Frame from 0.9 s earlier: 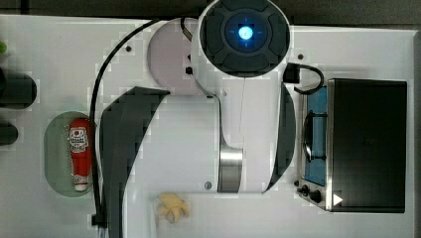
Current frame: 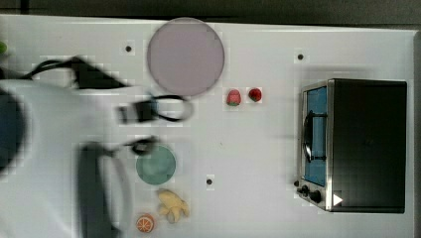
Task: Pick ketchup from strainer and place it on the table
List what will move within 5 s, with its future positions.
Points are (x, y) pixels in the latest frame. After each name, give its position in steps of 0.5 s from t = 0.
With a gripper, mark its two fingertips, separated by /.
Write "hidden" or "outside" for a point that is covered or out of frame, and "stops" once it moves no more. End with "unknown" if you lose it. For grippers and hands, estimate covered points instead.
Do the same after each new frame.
red ketchup bottle: hidden hidden (81, 153) (81, 153) (81, 153) (81, 152) (78, 148) (72, 135) (116, 107) (214, 110) hidden
gripper: (139, 136)/(99, 113) (77, 161)/(39, 154) (68, 157)/(32, 157) (84, 163)/(52, 164) (88, 164)/(58, 164) (95, 163)/(67, 163) (85, 159)/(66, 158) (75, 153)/(51, 149) (112, 127)/(89, 118) (204, 122)/(187, 106) (244, 137)/(231, 119)

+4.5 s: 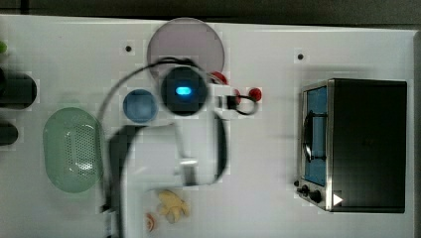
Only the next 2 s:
gripper: (200, 121)/(184, 105) (244, 136)/(231, 119) (232, 156)/(214, 134) (230, 139)/(208, 115) (241, 104)/(209, 68)

